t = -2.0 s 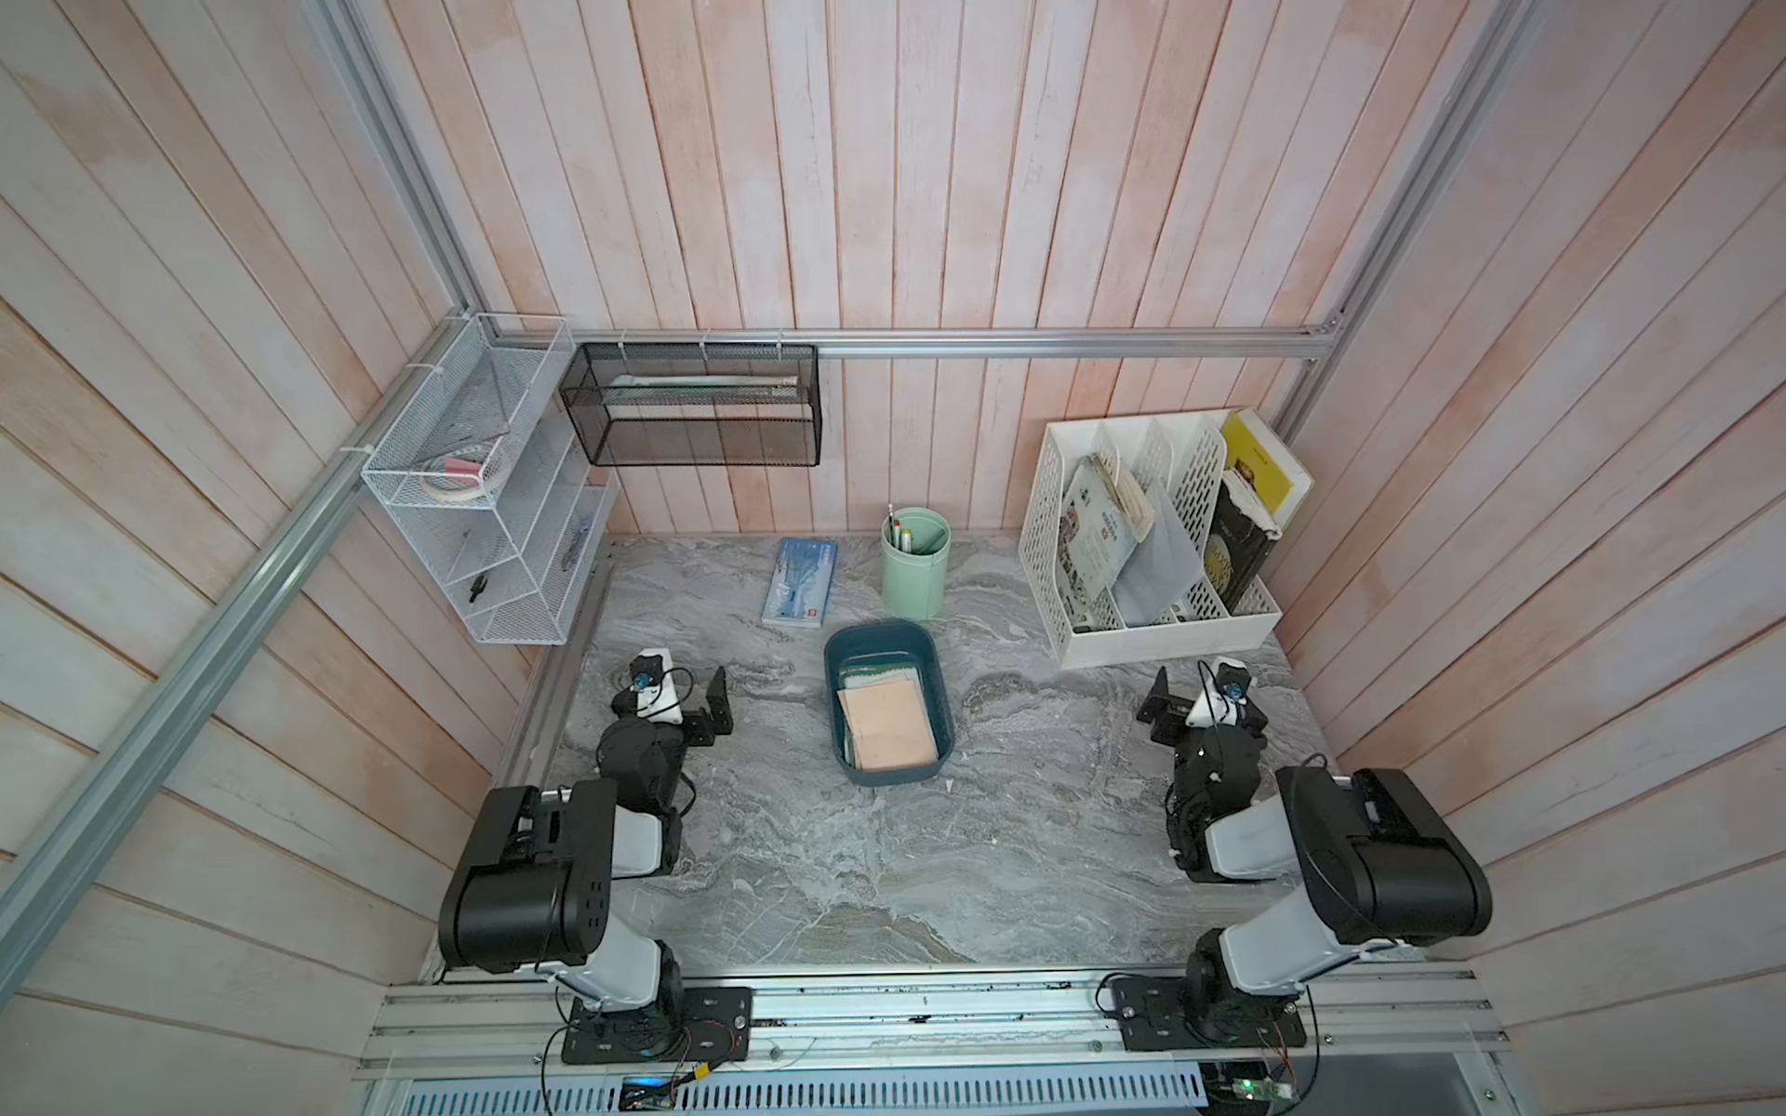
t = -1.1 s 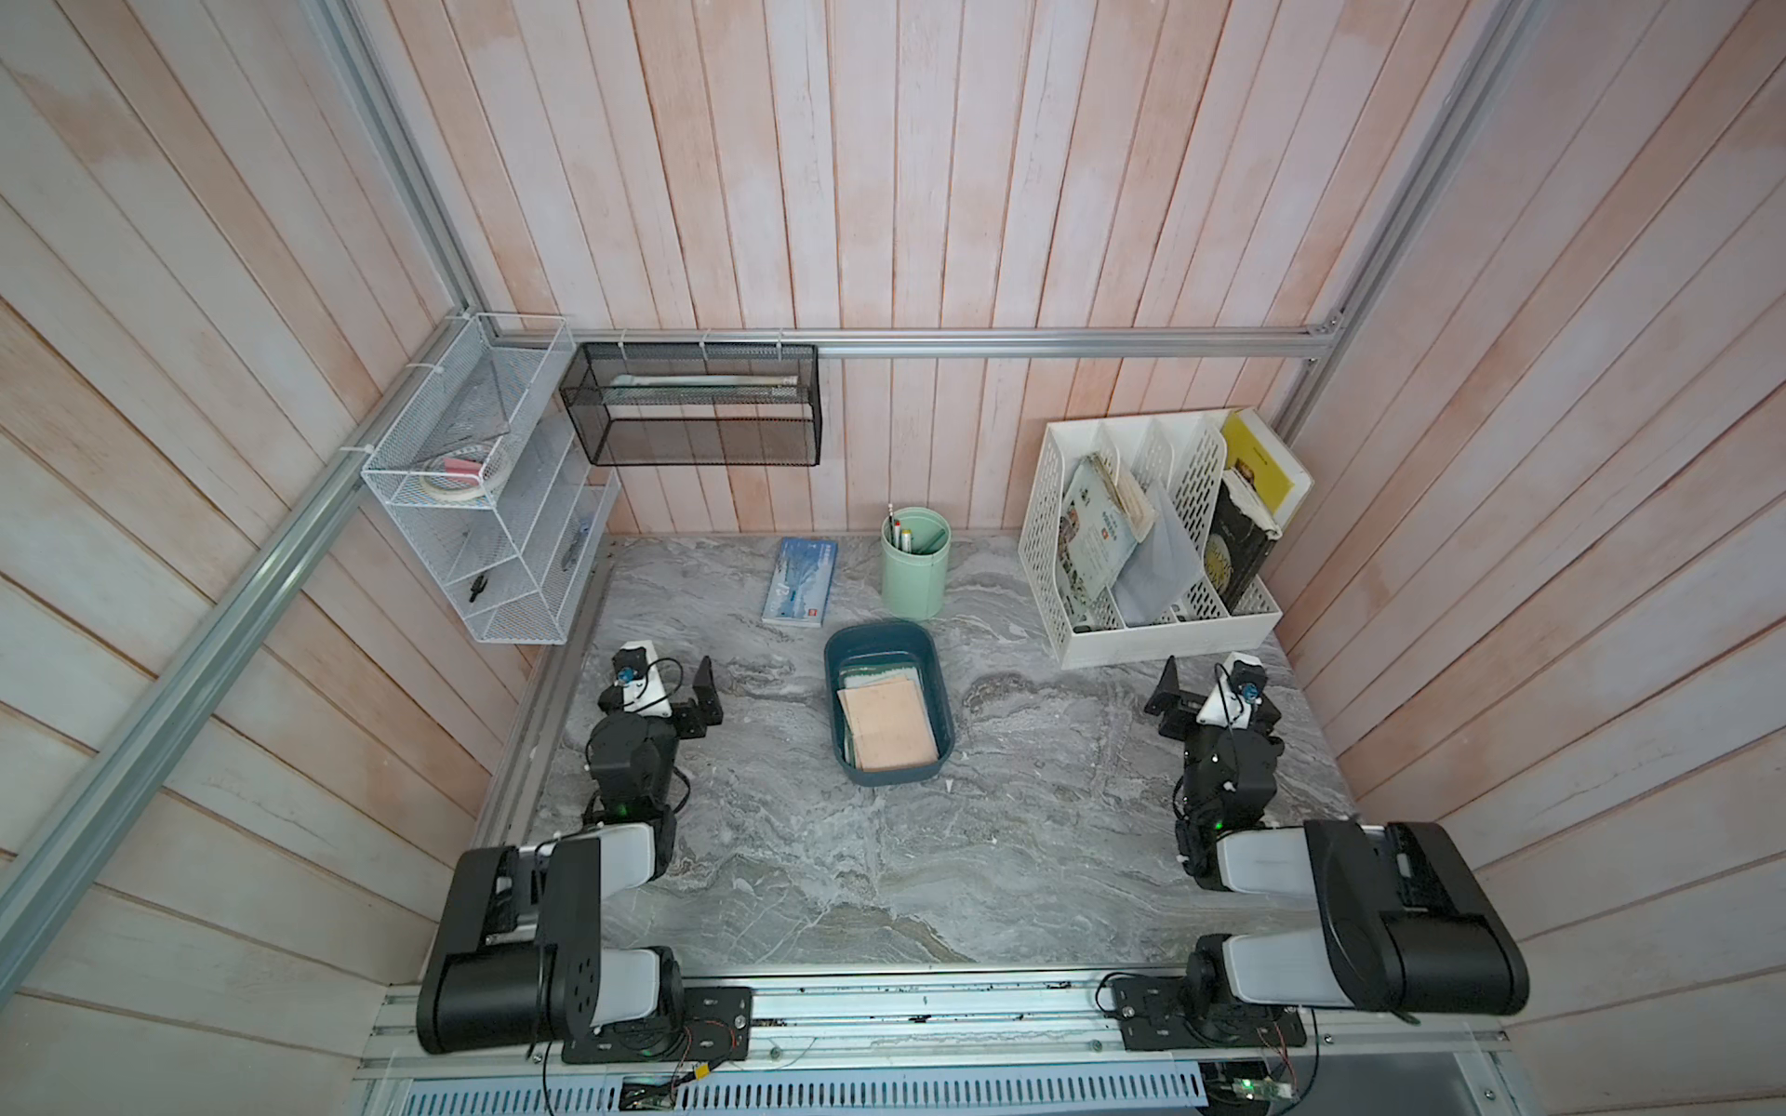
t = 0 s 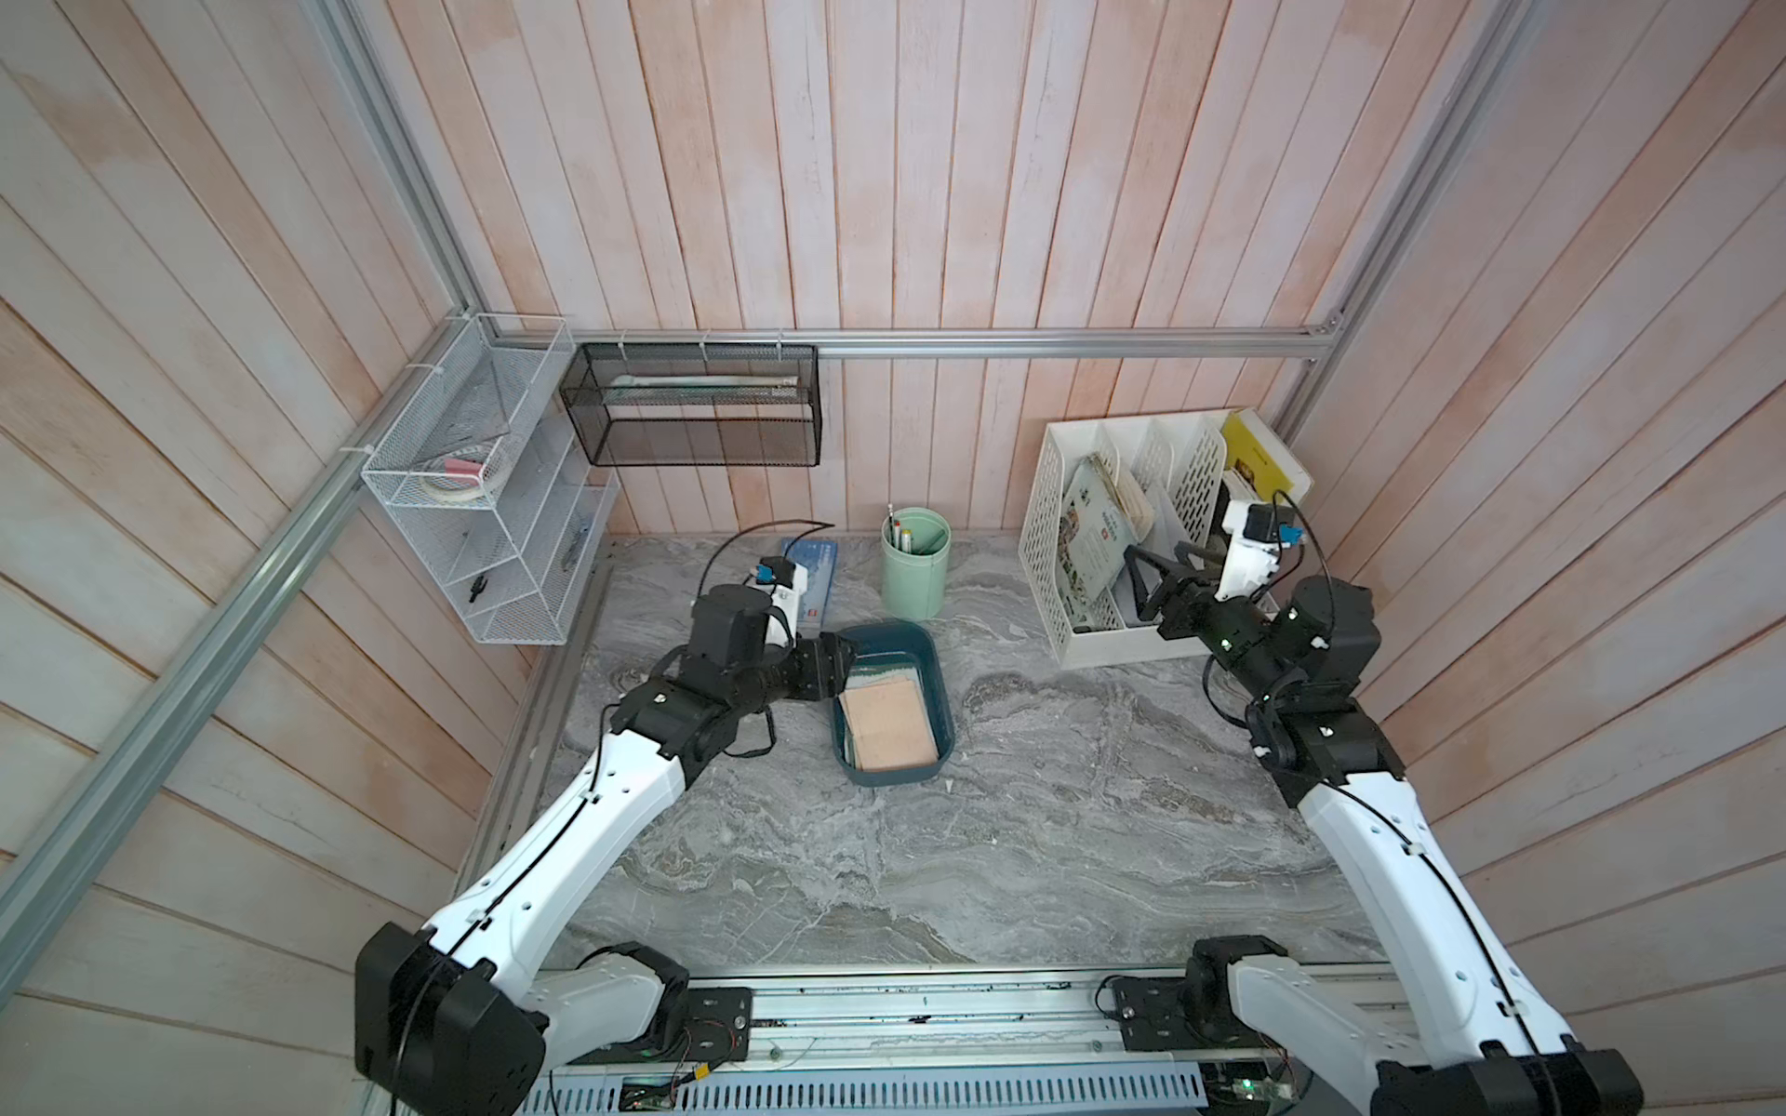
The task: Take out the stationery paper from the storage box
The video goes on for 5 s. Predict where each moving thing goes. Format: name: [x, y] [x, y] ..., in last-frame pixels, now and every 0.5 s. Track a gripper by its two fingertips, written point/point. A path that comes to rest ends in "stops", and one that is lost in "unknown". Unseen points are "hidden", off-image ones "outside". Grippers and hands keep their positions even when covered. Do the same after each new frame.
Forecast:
robot's left gripper: [810, 646]/[856, 647] [858, 690]/[900, 684] [860, 689]/[899, 683] [847, 697]/[887, 692] [842, 706]/[881, 702] [840, 703]/[879, 700] [845, 704]/[878, 701] [863, 703]/[872, 702] [867, 705]/[868, 705] [851, 711]/[884, 707] [856, 715]/[890, 712]
robot's right gripper: [1131, 548]/[1177, 546] [1131, 562]/[1176, 560] [1124, 576]/[1170, 573] [1122, 580]/[1167, 576] stops

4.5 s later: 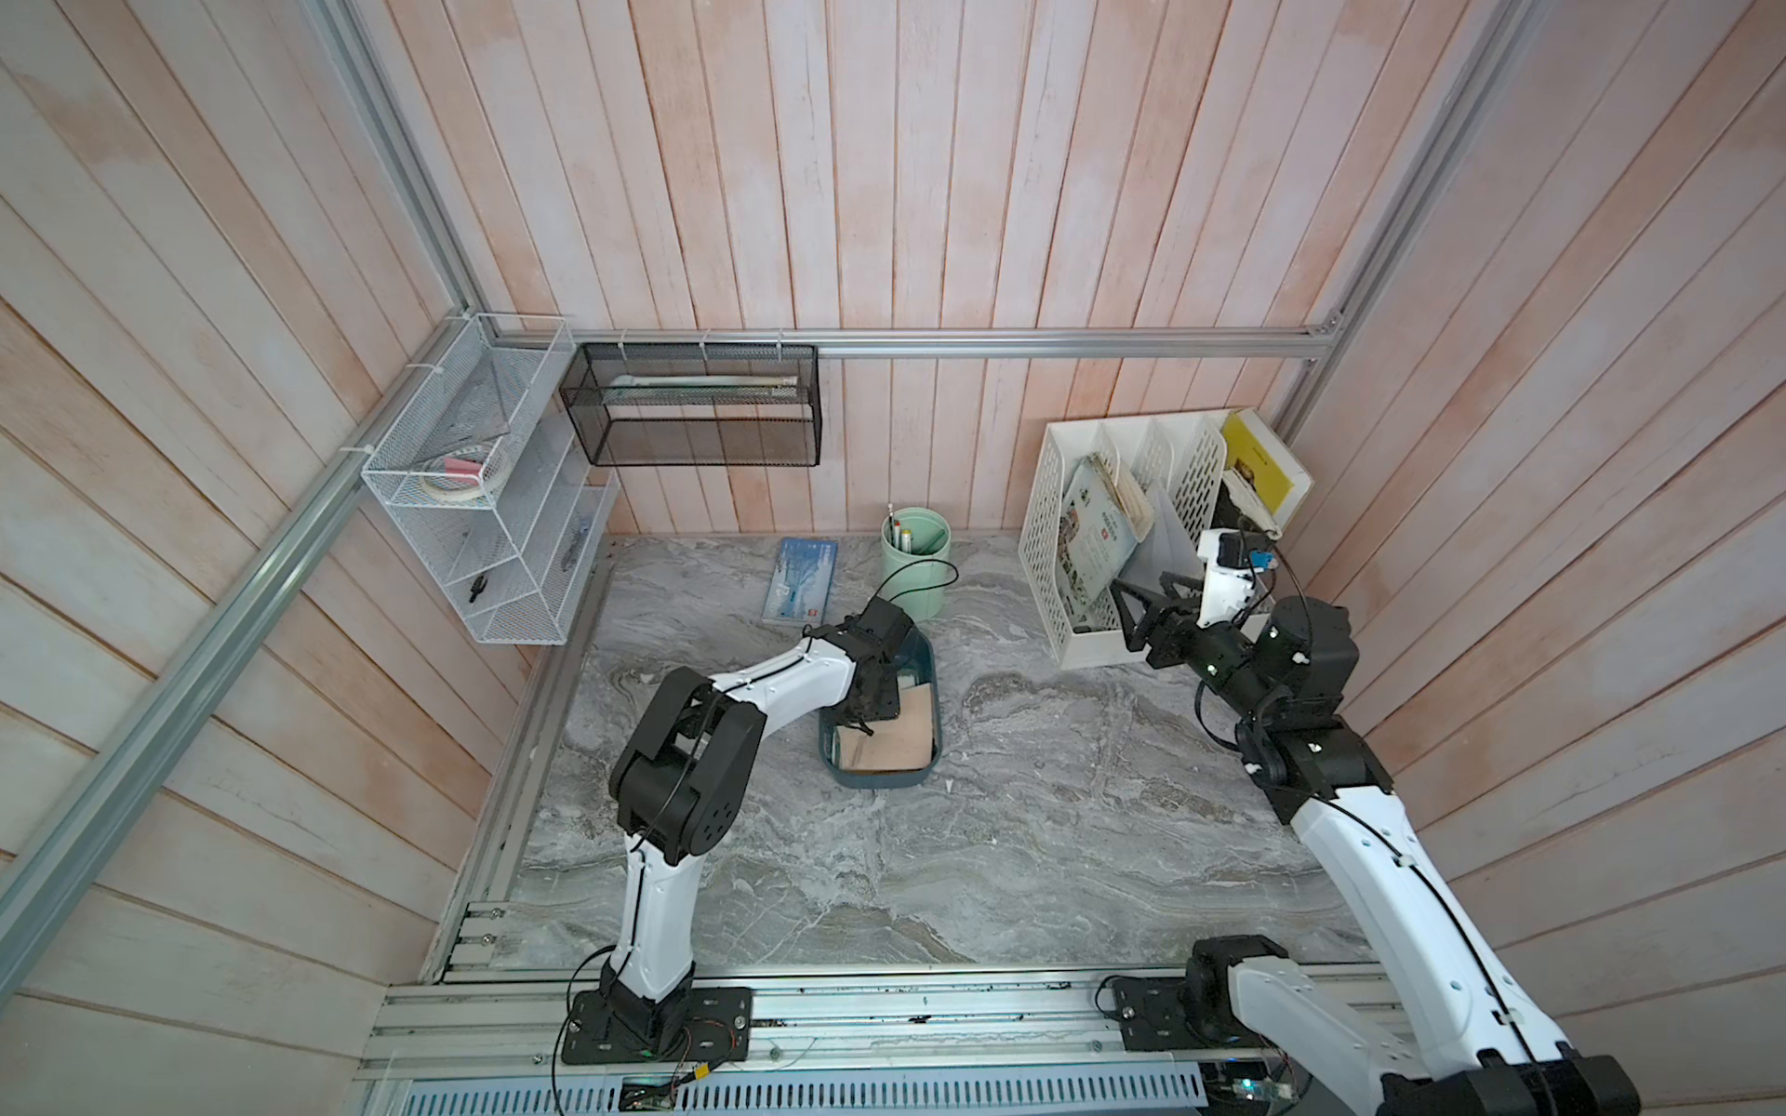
robot's left gripper: [851, 711]/[884, 707] [856, 715]/[890, 712] [880, 713]/[894, 712] [894, 714]/[894, 714] [891, 692]/[891, 692] [892, 699]/[893, 699] [893, 724]/[893, 724] [911, 724]/[911, 724] stops
robot's right gripper: [1116, 582]/[1161, 576] [1111, 584]/[1156, 577] [1108, 585]/[1153, 579] [1093, 587]/[1135, 579] [1037, 605]/[1076, 595] [960, 673]/[996, 666] [946, 689]/[984, 683] [939, 692]/[971, 686] [937, 693]/[957, 688] stops

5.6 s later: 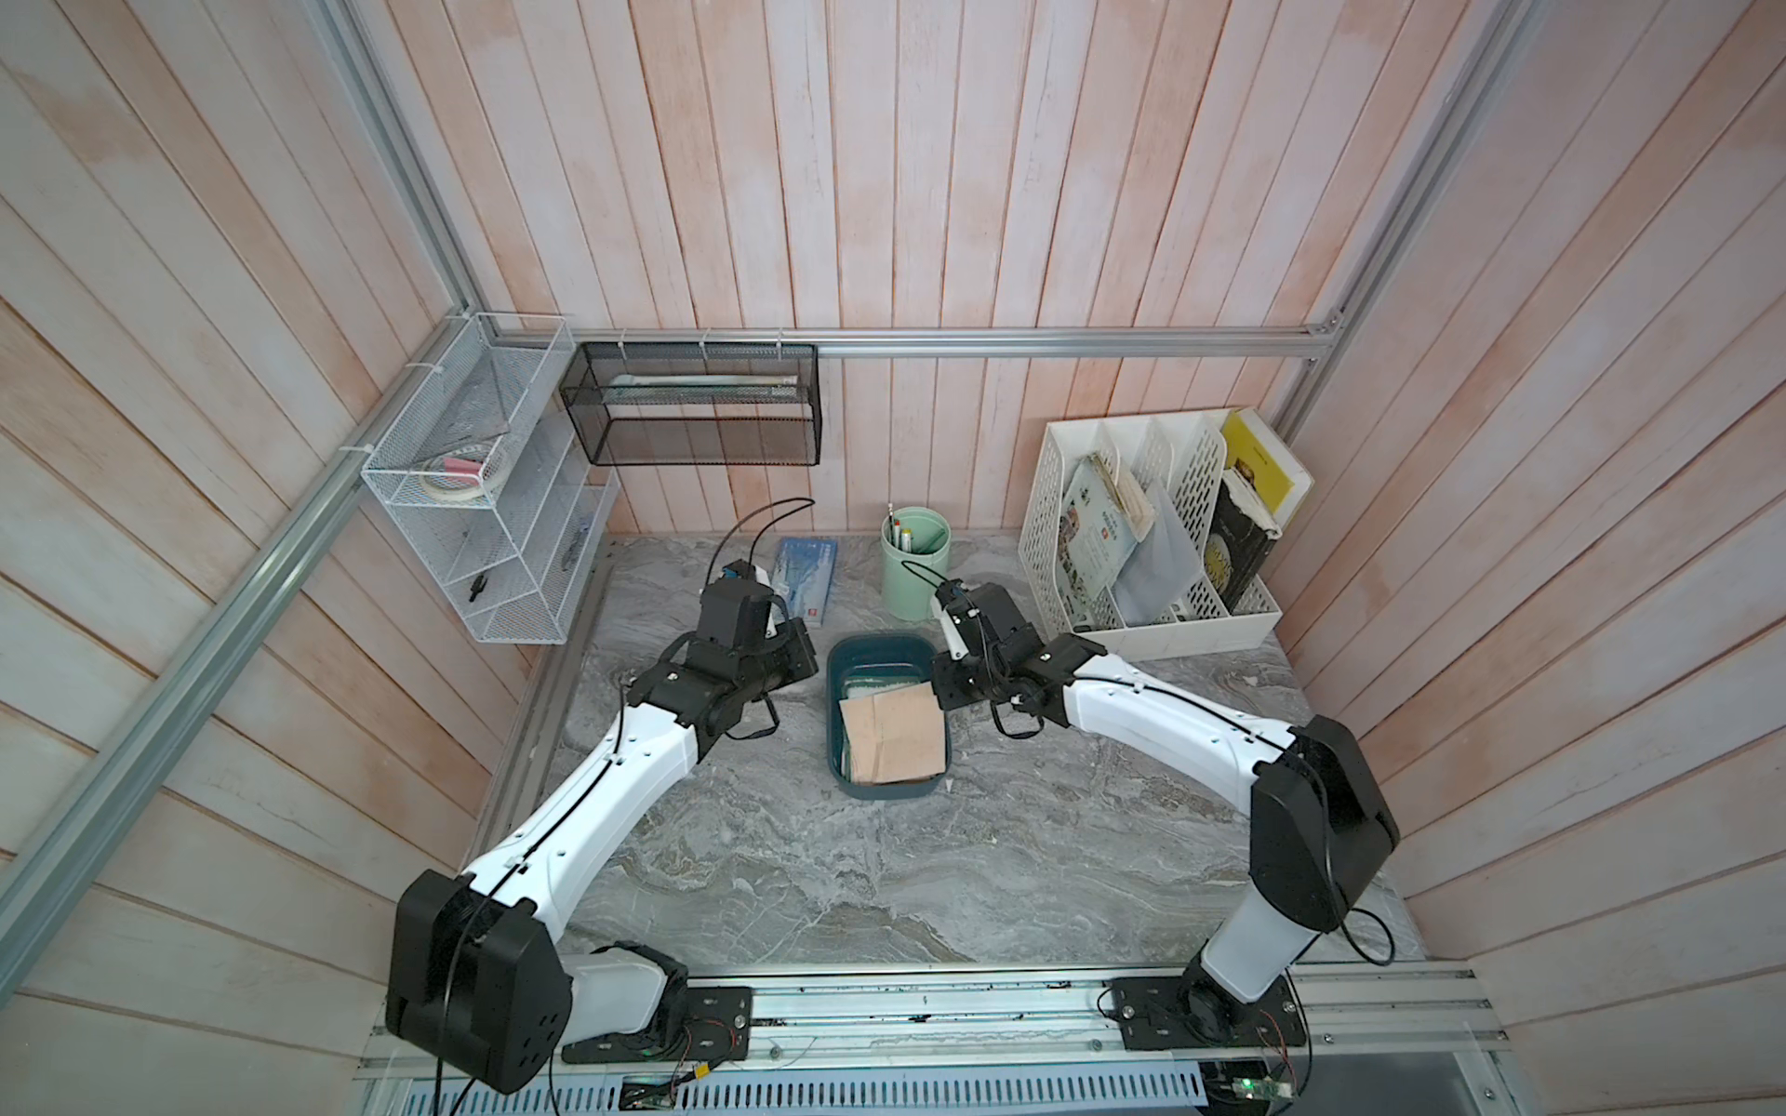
teal storage box: [887, 714] [887, 714] [906, 711] [928, 706] [945, 703] [956, 703] [962, 703] [969, 704] [973, 706] stops
beige stationery paper: [893, 734] [893, 734] [911, 731] [933, 726] [951, 723] [961, 723] [965, 724] [971, 725] stops
robot's left gripper: [807, 646]/[807, 646] [791, 706]/[791, 706] [805, 714]/[805, 713] [819, 715]/[819, 715] [860, 732]/[861, 732] [890, 728]/[890, 728] [896, 732]/[897, 732] [896, 735]/[896, 735] [896, 740]/[896, 740] [894, 723]/[894, 723] [893, 710]/[893, 710]
robot's right gripper: [934, 675]/[944, 672] [904, 685]/[916, 682] [960, 679]/[975, 677] [980, 659]/[999, 656] [956, 661]/[986, 654] [948, 642]/[970, 634] [950, 679]/[968, 669] [962, 708]/[976, 701] [952, 687]/[974, 674] [967, 737]/[994, 731] [989, 781]/[1017, 776]

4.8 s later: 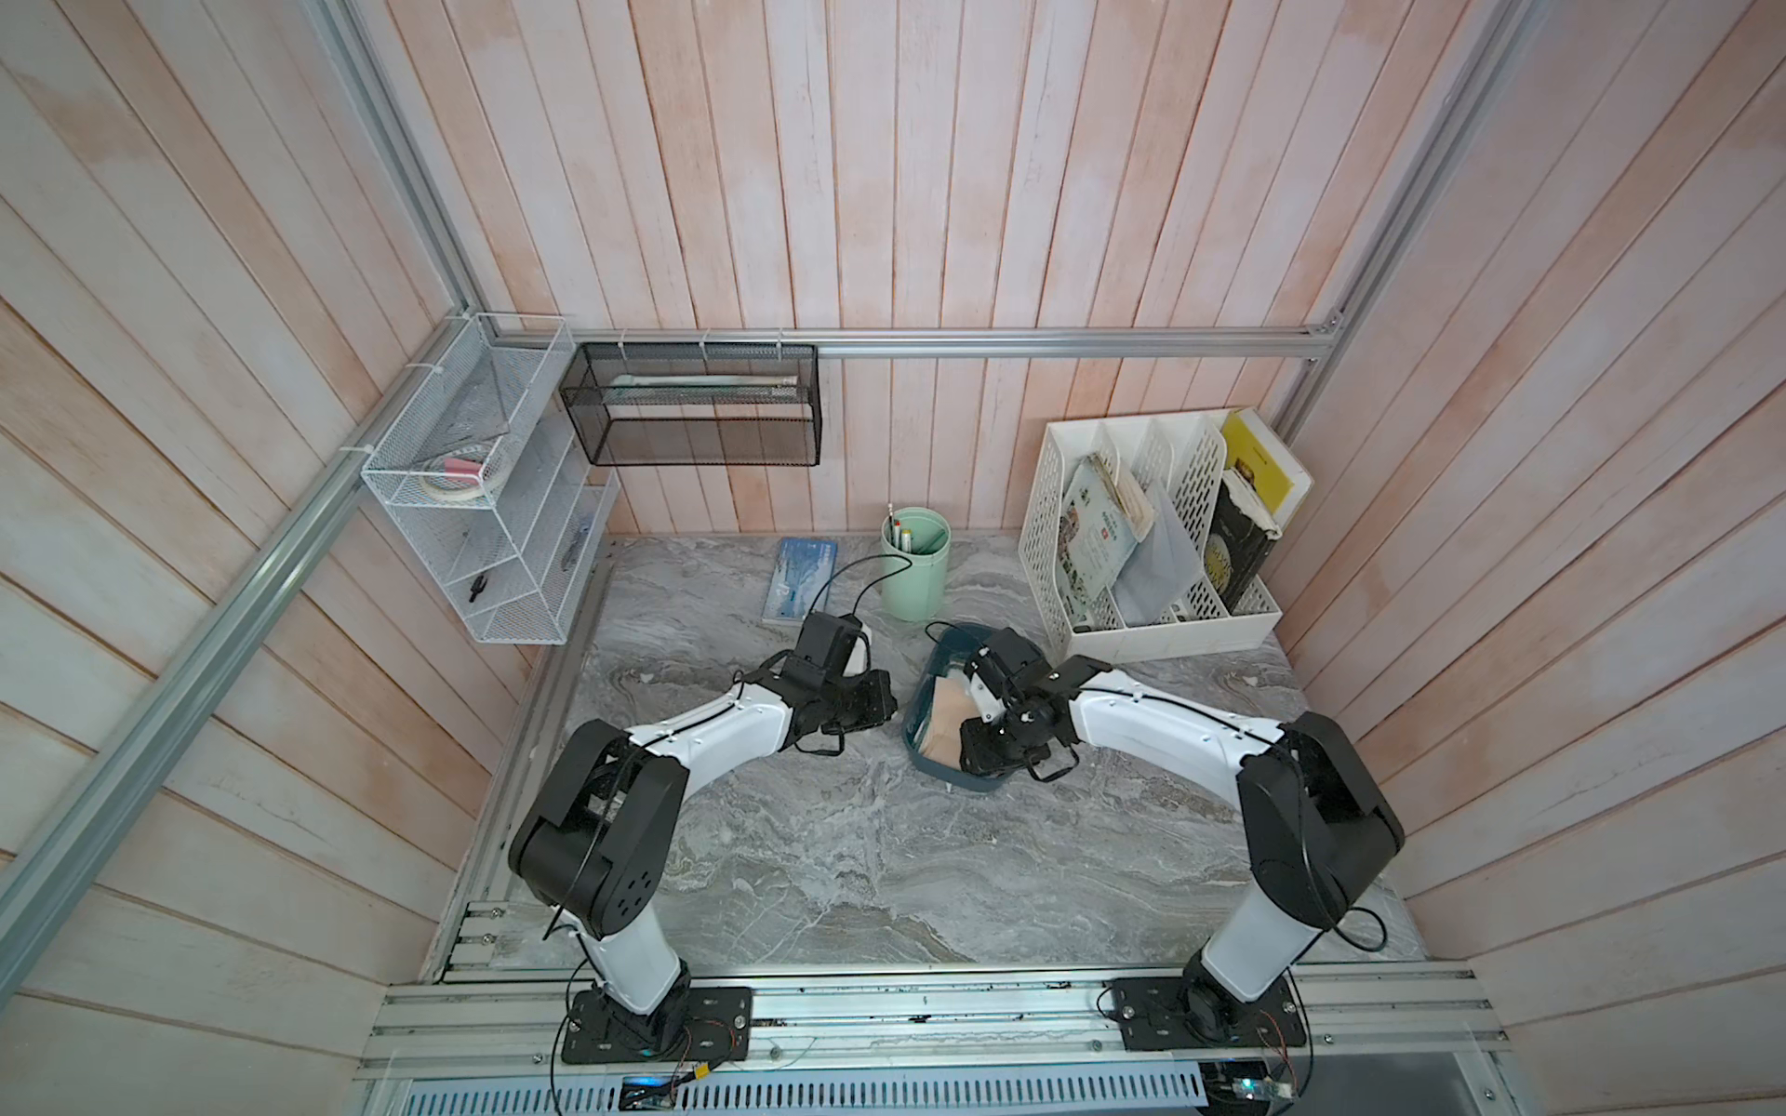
teal storage box: [971, 706] [1005, 718] [1023, 723] stops
beige stationery paper: [963, 725] [1003, 735] [1023, 739] [1024, 737] [1022, 728] [1027, 727] [1030, 730] [1036, 679] [978, 638] [941, 644] [906, 642]
robot's left gripper: [895, 706]/[895, 706] [893, 712]/[893, 712] [889, 721]/[890, 721] [889, 722]/[889, 722] [889, 722]/[889, 722] [890, 720]/[890, 720] [892, 717]/[892, 717] [894, 693]/[903, 691] [927, 682]/[931, 689] [936, 676]/[934, 688] [917, 663]/[917, 663]
robot's right gripper: [963, 765]/[990, 760] [1032, 759]/[1063, 755] [1034, 737]/[1065, 733] [1037, 741]/[1054, 738] [1053, 711]/[1054, 711] [1062, 699]/[1064, 699] [1062, 699]/[1063, 699] [1054, 652]/[1055, 652] [1008, 618]/[1008, 618] [974, 633]/[975, 633] [968, 642]/[987, 633]

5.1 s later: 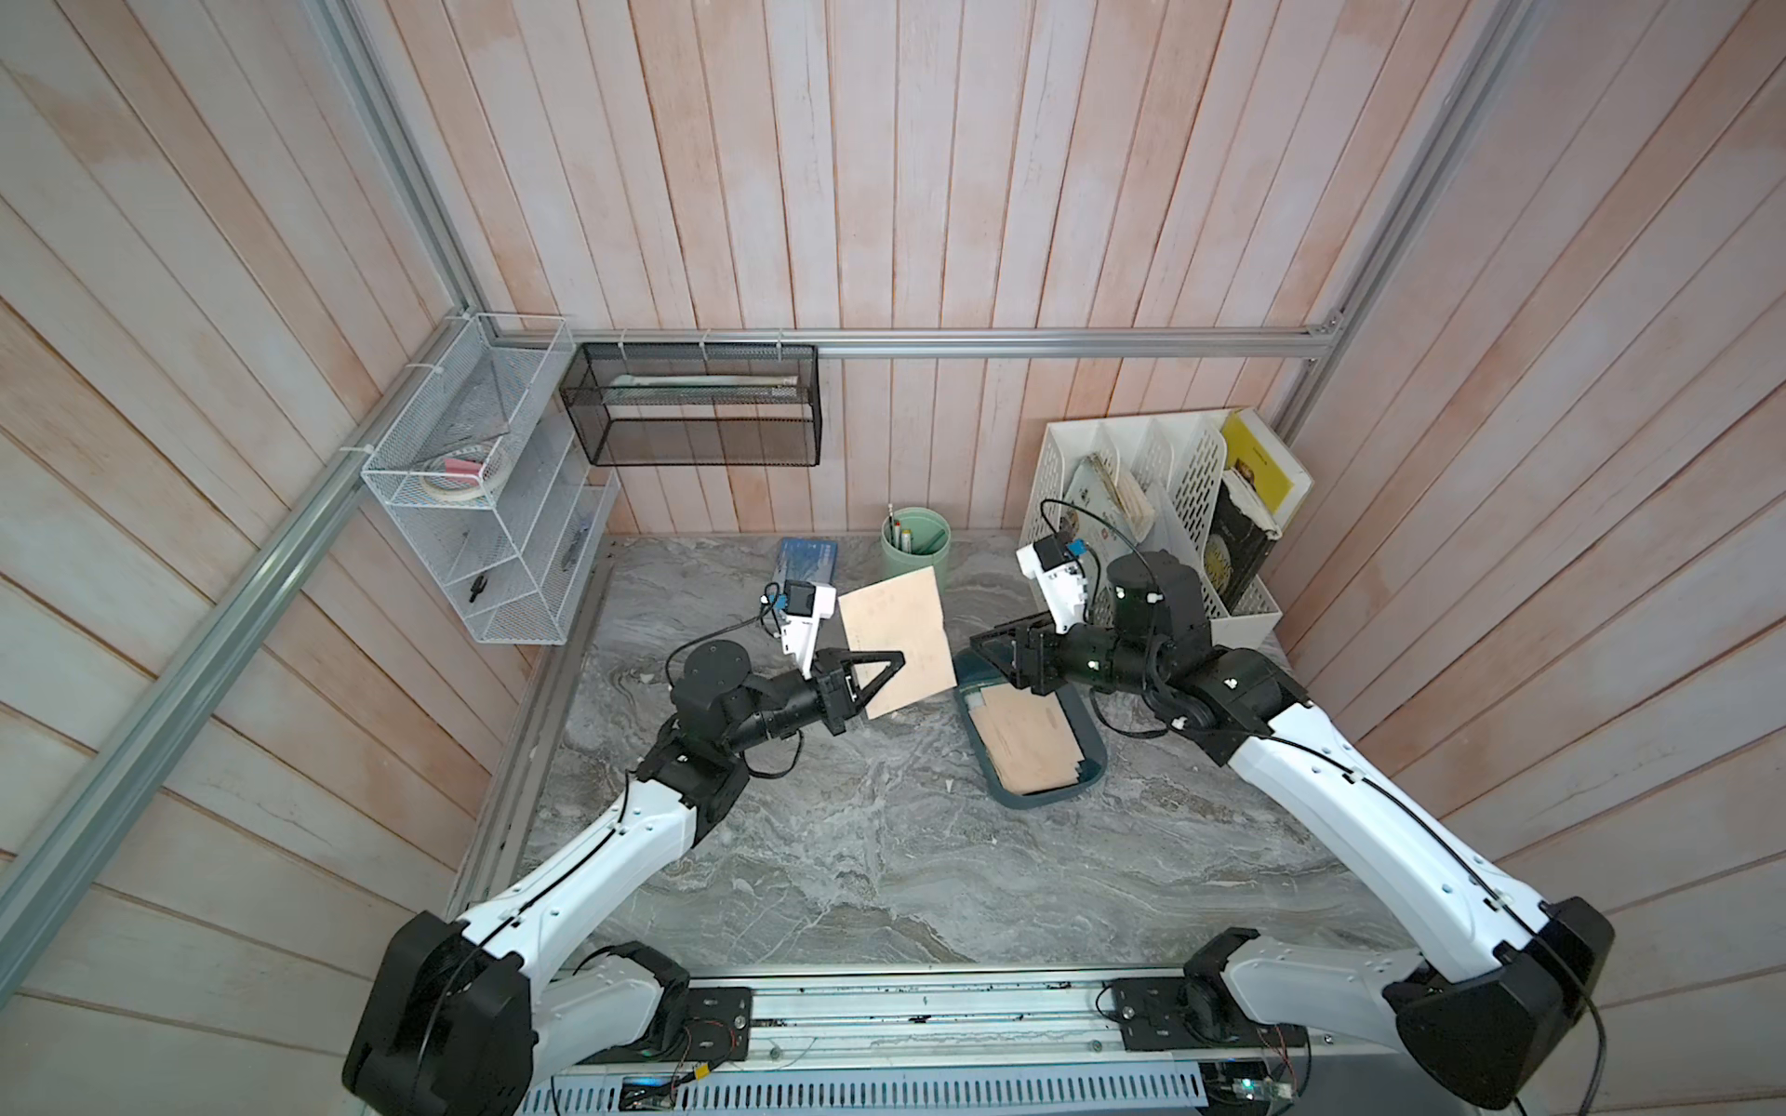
beige stationery paper: [899, 642] [831, 672] [827, 703] [823, 711] [871, 748] stops
beige stationery paper: [1024, 737] [1024, 737] [1025, 735] [1027, 731] [1024, 725] [1027, 725] [1029, 672] [998, 622] [952, 643] [949, 647] [930, 655]
robot's left gripper: [901, 658]/[901, 658] [837, 695]/[837, 695] [844, 721]/[844, 721] [839, 722]/[841, 722] [806, 728]/[838, 722] [807, 729]/[838, 723] [854, 701]/[878, 695] [917, 676]/[931, 677] [935, 648]/[948, 651] [943, 654]/[945, 655] [925, 657]/[925, 657]
robot's right gripper: [973, 641]/[996, 632] [1000, 689]/[1036, 683] [1019, 725]/[1065, 716] [1019, 727]/[1071, 722] [1026, 719]/[1046, 718] [1043, 717]/[1051, 716] [1052, 674]/[1056, 674] [1007, 628]/[1016, 627] [966, 648]/[973, 645] [963, 652]/[971, 649] [964, 650]/[998, 642]

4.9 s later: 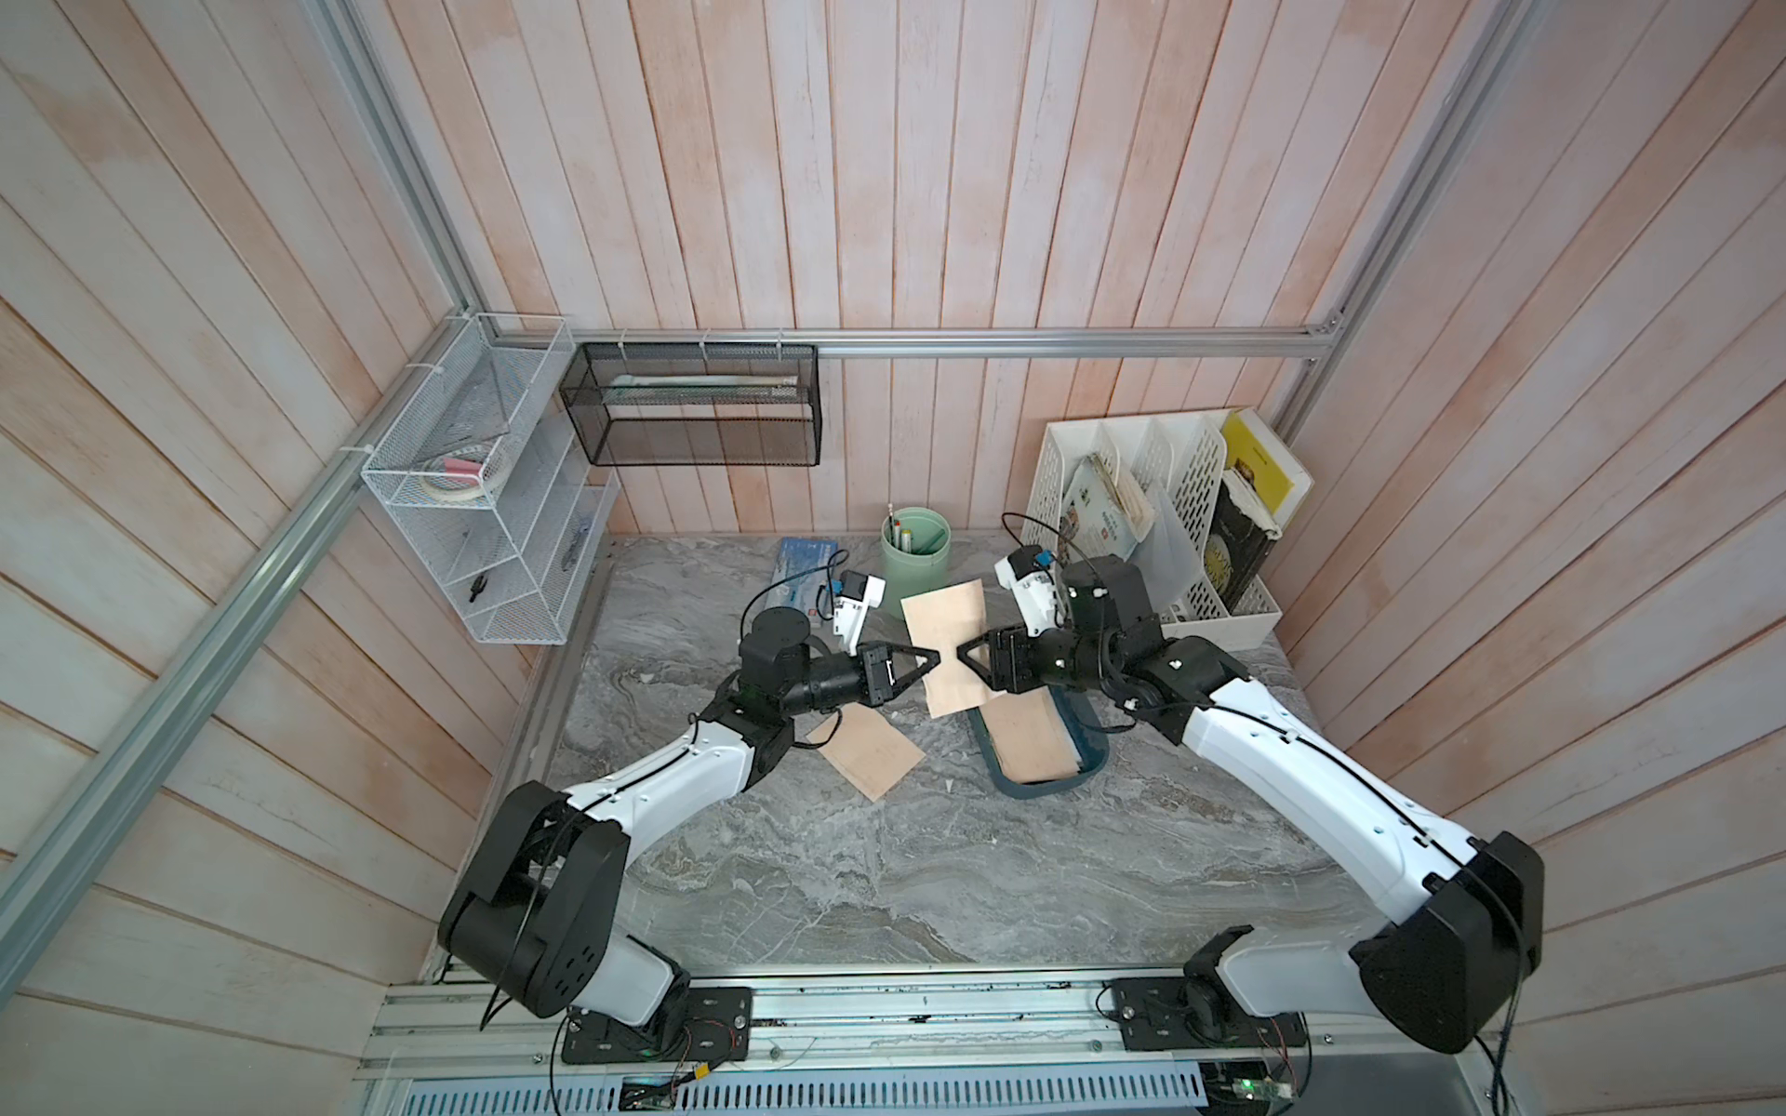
beige stationery paper: [949, 647] [857, 686] [850, 724] [860, 742] stops
robot's left gripper: [937, 658]/[937, 658] [858, 689]/[859, 689] [849, 721]/[849, 720] [775, 745]/[832, 721] [757, 737]/[818, 713] [758, 739]/[818, 714] [759, 739]/[818, 715] [758, 743]/[818, 718] [758, 743]/[818, 718] [773, 723]/[831, 699] [780, 723]/[836, 698]
robot's right gripper: [959, 652]/[990, 644] [1001, 651]/[1042, 646] [1018, 708]/[1061, 704] [1021, 731]/[1062, 729] [1035, 724]/[1048, 724] [1043, 723]/[1044, 723] [1028, 688]/[1053, 686] [1025, 698]/[1042, 696] [1031, 696]/[1036, 696] [1058, 649]/[1070, 648] [1063, 664]/[1067, 664]

